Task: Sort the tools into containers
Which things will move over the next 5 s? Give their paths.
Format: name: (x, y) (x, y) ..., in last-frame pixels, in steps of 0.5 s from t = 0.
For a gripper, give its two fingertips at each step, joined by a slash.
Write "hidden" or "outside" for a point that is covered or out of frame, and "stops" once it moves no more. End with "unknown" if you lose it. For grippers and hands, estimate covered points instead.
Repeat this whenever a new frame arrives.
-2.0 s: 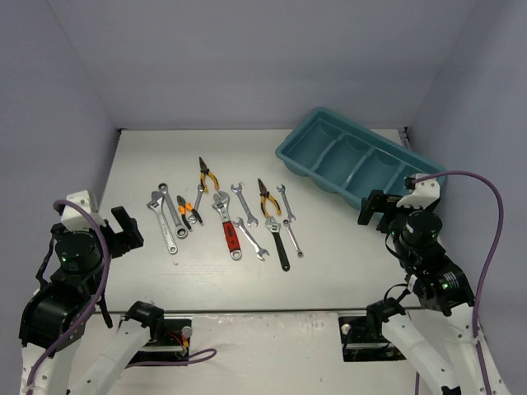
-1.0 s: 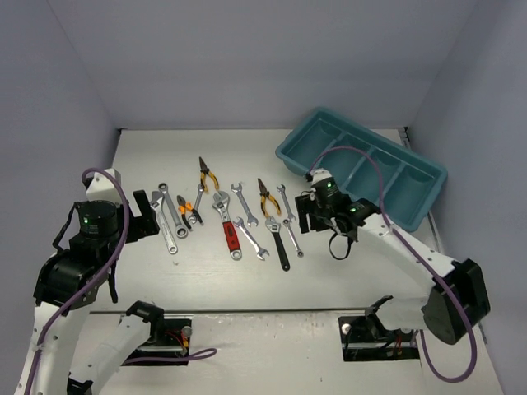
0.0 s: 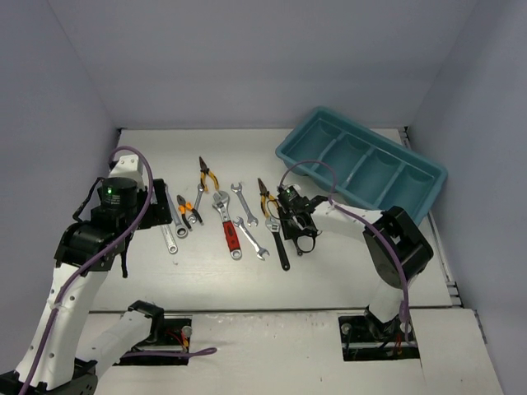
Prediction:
small ring wrench: (293, 237) (299, 234) (330, 223) (371, 210) (400, 202) stops
robot's left gripper: (132, 211)/(167, 207) (131, 211)/(166, 207) (136, 208)/(170, 205) (142, 216)/(175, 213) (148, 221)/(180, 215) (151, 218)/(172, 208) (163, 211)/(176, 204) (166, 207)/(177, 202) (163, 212)/(173, 208) stops
robot's right gripper: (288, 237)/(296, 235) (295, 237)/(298, 236) (365, 176)/(369, 178) (411, 184)/(414, 186) (403, 184)/(420, 193) (352, 167)/(372, 172) (339, 190)/(360, 193) (335, 196)/(356, 199) (334, 199)/(355, 203) (333, 200)/(355, 204) (314, 206)/(333, 207)

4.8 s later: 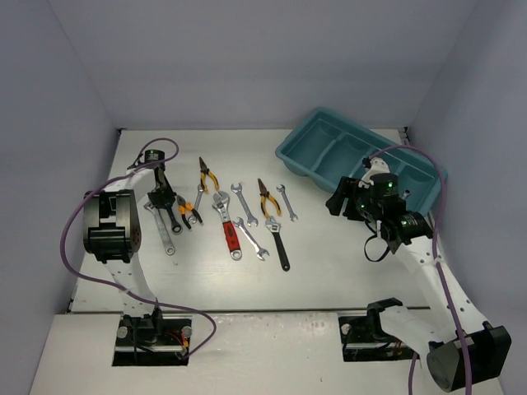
large ring wrench: (169, 207) (170, 215) (181, 215) (194, 216) (206, 209) (211, 207) (215, 205) (227, 200) (282, 178) (362, 175) (414, 188)
robot's left gripper: (165, 208)/(170, 206) (166, 216)/(171, 214) (168, 213)/(173, 211) (194, 213)/(199, 212) (206, 214)/(211, 213) (212, 213)/(217, 212) (213, 213)/(218, 212) (212, 211)/(217, 210) (189, 204)/(218, 200) (177, 212)/(208, 210) (167, 216)/(201, 216)
robot's right gripper: (327, 203)/(347, 206) (292, 202)/(310, 201) (261, 200)/(277, 198) (243, 198)/(258, 196) (229, 191)/(242, 191) (215, 192)/(227, 193) (209, 199)/(217, 200) (208, 197)/(210, 197) (252, 178)/(254, 178) (394, 153)/(397, 155) (422, 175)/(425, 177)

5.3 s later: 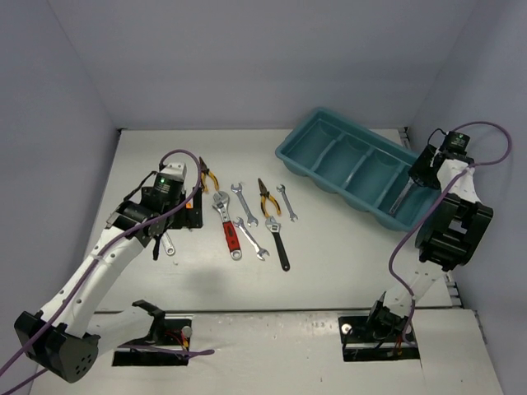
small open-end wrench: (287, 202) (287, 202) (287, 202) (287, 202) (295, 210) (308, 210) (345, 187) (374, 177) hidden hidden (365, 187)
robot's left gripper: (162, 217)/(197, 217) (163, 219)/(198, 217) (164, 221)/(199, 217) (161, 223)/(196, 220) (161, 224)/(196, 221) (164, 224)/(198, 221) (163, 223)/(198, 220) (161, 223)/(196, 219) (161, 225)/(196, 222) (153, 222)/(189, 218) (137, 227)/(175, 221)
robot's right gripper: (412, 176)/(424, 184) (340, 151)/(359, 151) (285, 194)/(299, 189) (283, 203)/(293, 199) (287, 202)/(289, 201) (308, 221)/(311, 220) (347, 172)/(351, 173) (376, 179)/(380, 180) (346, 164)/(364, 166) (258, 215)/(272, 206) (242, 242)/(253, 234)

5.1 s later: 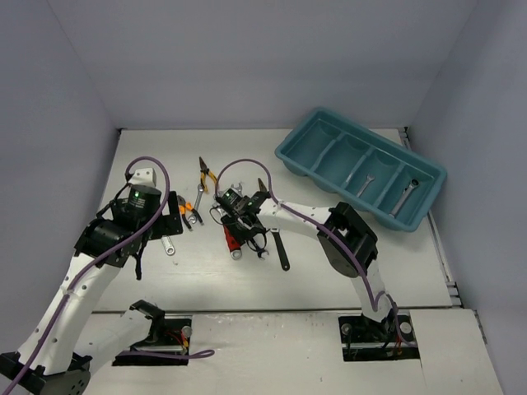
open-end wrench: (251, 239) (250, 239) (252, 241) (276, 222) (328, 176) (375, 172) (370, 184) stops
robot's right gripper: (243, 242)/(253, 234) (243, 243)/(252, 236) (245, 243)/(248, 240) (261, 239)/(265, 236) (335, 167)/(340, 168) (374, 173)/(378, 175) (358, 166)/(372, 170) (253, 178)/(265, 171) (248, 204)/(258, 196) (245, 209)/(253, 203) (250, 214)/(253, 211)

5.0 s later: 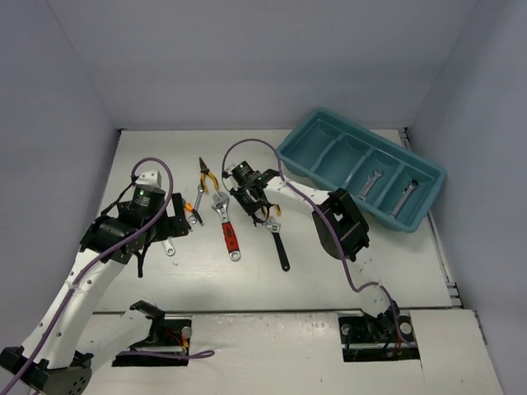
open-end wrench: (249, 206) (266, 227) (270, 239) (268, 240) (266, 222) (325, 180) (365, 173) (367, 183) stops
black-handled adjustable wrench: (278, 243) (285, 245) (291, 248) stops
robot's left gripper: (145, 231)/(181, 224) (148, 230)/(184, 225) (148, 227)/(184, 221) (147, 226)/(183, 221) (147, 226)/(183, 221) (147, 226)/(184, 222) (150, 227)/(186, 223) (167, 214)/(200, 214) (177, 200)/(195, 200) (188, 199)/(202, 199) (197, 201)/(200, 201)
robot's right gripper: (249, 213)/(252, 210) (270, 242)/(274, 239) (268, 245)/(274, 241) (264, 242)/(269, 239) (261, 234)/(265, 232) (330, 162)/(335, 162) (373, 169)/(377, 171) (366, 162)/(380, 169) (347, 170)/(364, 174) (345, 195)/(361, 199) (343, 196)/(359, 200)

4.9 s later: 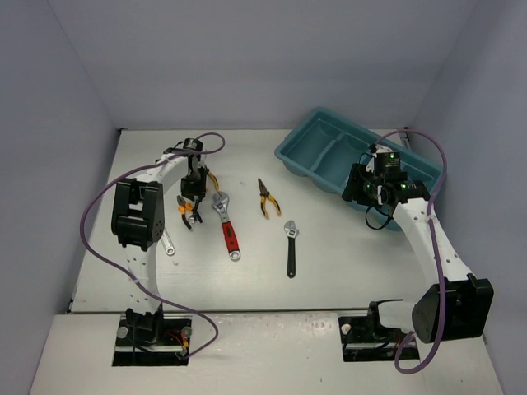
open-end wrench: (197, 204) (204, 207) (215, 228) (217, 237) (223, 224) (232, 213) (236, 209) (273, 199) (360, 182) (376, 182) hidden
robot's left gripper: (194, 201)/(201, 201) (205, 205)/(208, 204) (219, 229)/(223, 228) (213, 234)/(217, 233) (222, 219)/(225, 219) (230, 208)/(234, 207) (229, 208)/(232, 207) (201, 210)/(226, 207) (179, 215)/(208, 213) (173, 217)/(202, 215) (173, 219)/(202, 216)
robot's right gripper: (344, 196)/(359, 200) (343, 197)/(358, 200) (341, 198)/(357, 201) (331, 199)/(347, 201) (284, 191)/(298, 191) (233, 197)/(247, 196) (226, 193)/(230, 193) (285, 163)/(287, 164) (377, 149)/(379, 151) (366, 166)/(379, 173) (312, 180)/(331, 182)

